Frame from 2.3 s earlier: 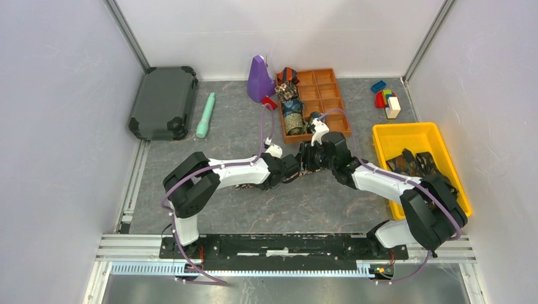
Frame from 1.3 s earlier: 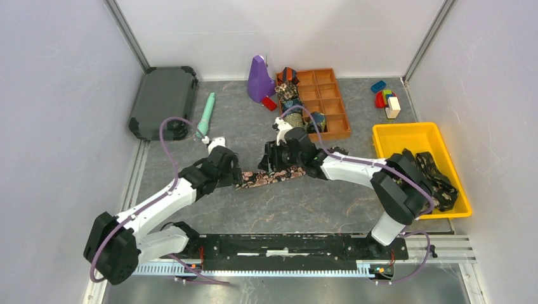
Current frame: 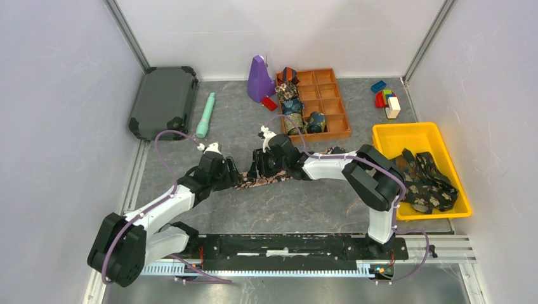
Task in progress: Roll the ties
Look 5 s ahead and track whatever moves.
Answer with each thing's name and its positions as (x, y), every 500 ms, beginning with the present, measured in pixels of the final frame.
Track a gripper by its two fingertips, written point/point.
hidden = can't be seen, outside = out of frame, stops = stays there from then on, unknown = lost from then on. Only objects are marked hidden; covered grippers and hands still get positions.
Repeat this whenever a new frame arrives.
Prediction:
robot's left gripper: (227, 181)/(241, 178) (229, 181)/(242, 177) (228, 180)/(243, 176) (232, 181)/(246, 178) (233, 180)/(246, 177) (233, 182)/(243, 177) (238, 181)/(245, 176) (241, 180)/(244, 177) (239, 179)/(242, 178) (238, 180)/(241, 179) (235, 179)/(238, 178)
robot's right gripper: (248, 175)/(255, 173) (249, 175)/(254, 173) (250, 176)/(254, 175) (250, 176)/(254, 174) (252, 175)/(254, 174) (252, 175)/(254, 175) (252, 175)/(254, 175) (252, 176)/(255, 175) (265, 169)/(269, 168) (274, 175)/(277, 174) (268, 175)/(272, 174)

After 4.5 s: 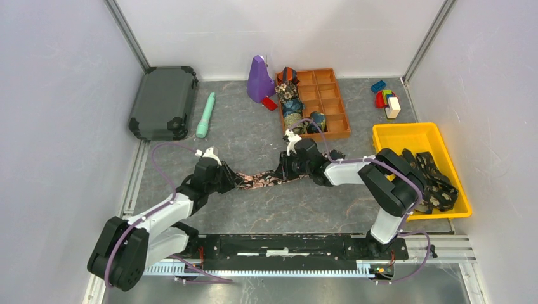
dark floral tie: (282, 174) (279, 176) (277, 177) (276, 177) (277, 177) (280, 177) (284, 178) (291, 178) stops
robot's left gripper: (238, 180)/(241, 179) (234, 179)/(238, 178) (233, 177)/(237, 176) (234, 176)/(238, 176) (232, 176)/(237, 176) (234, 174)/(238, 174) (237, 173)/(241, 174) (240, 173)/(244, 174) (247, 174)/(250, 176) (247, 175)/(256, 177) (246, 174)/(260, 178)
robot's right gripper: (274, 175)/(277, 174) (267, 175)/(271, 173) (249, 178)/(252, 176) (244, 179)/(246, 178) (256, 176)/(257, 175) (269, 173)/(271, 172) (273, 174)/(274, 173) (283, 168)/(285, 167) (290, 168)/(292, 167) stops

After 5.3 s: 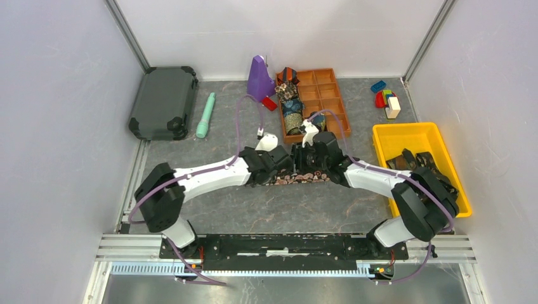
dark floral tie: (293, 178) (282, 178) stops
robot's left gripper: (245, 169)/(261, 173) (220, 174)/(237, 173) (228, 175)/(244, 173) (231, 177)/(247, 175) (232, 177)/(247, 175) (232, 175)/(248, 173) (237, 173)/(252, 171) (240, 174)/(253, 172) (245, 173)/(255, 171) stops
robot's right gripper: (282, 166)/(288, 164) (259, 170)/(268, 168) (249, 172)/(258, 170) (251, 174)/(257, 172) (254, 175)/(259, 174) (256, 174)/(261, 173) (258, 172)/(261, 171) (258, 172)/(262, 171) (259, 172)/(262, 172) (259, 172)/(262, 172) (260, 173)/(266, 172)

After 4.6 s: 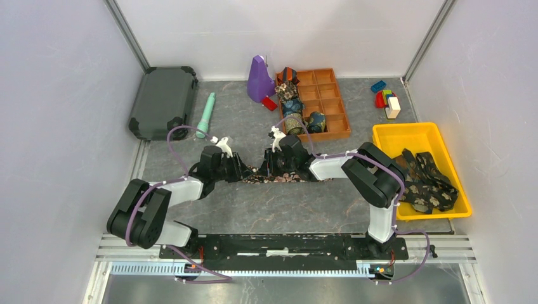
dark floral tie: (282, 177) (282, 177) (283, 179) (286, 183) (291, 187) stops
robot's right gripper: (259, 172)/(262, 172) (262, 173)/(268, 171) (272, 176)/(277, 174) (272, 182)/(277, 181) (272, 179)/(278, 177) (259, 178)/(262, 176) (257, 181)/(258, 180) (258, 181)/(260, 181) (280, 171)/(282, 171) (293, 171)/(310, 166) (303, 165)/(320, 163)

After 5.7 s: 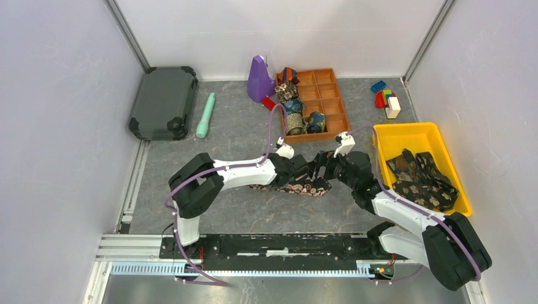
robot's left gripper: (255, 176)/(266, 181) (256, 171)/(273, 177) (229, 171)/(248, 172) (227, 177)/(244, 175) (234, 178)/(249, 176) (235, 178)/(251, 176) (236, 178)/(251, 176) (238, 176)/(254, 176) (242, 172)/(258, 172) (245, 169)/(261, 171) (250, 169)/(265, 172)
robot's right gripper: (303, 165)/(320, 162) (302, 167)/(319, 163) (283, 169)/(300, 165) (257, 171)/(274, 168) (256, 176)/(268, 174) (257, 179)/(267, 178) (260, 178)/(267, 178) (264, 176)/(270, 175) (268, 177)/(274, 176) stops

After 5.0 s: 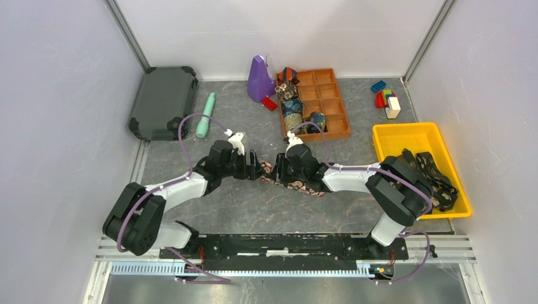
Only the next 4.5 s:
robot's left gripper: (250, 169)/(265, 171) (255, 172)/(268, 175) (258, 171)/(270, 174) (261, 172)/(267, 174) (264, 172)/(269, 173) (264, 177)/(268, 178) (257, 181)/(261, 181) (252, 183)/(257, 184) stops
robot's right gripper: (270, 175)/(276, 175) (271, 175)/(276, 175) (273, 174)/(278, 174) (273, 175)/(277, 175) (277, 169)/(281, 168) (285, 178)/(288, 177) (278, 186)/(281, 185) (277, 187)/(280, 186) (266, 179)/(269, 178) (263, 182)/(266, 181)

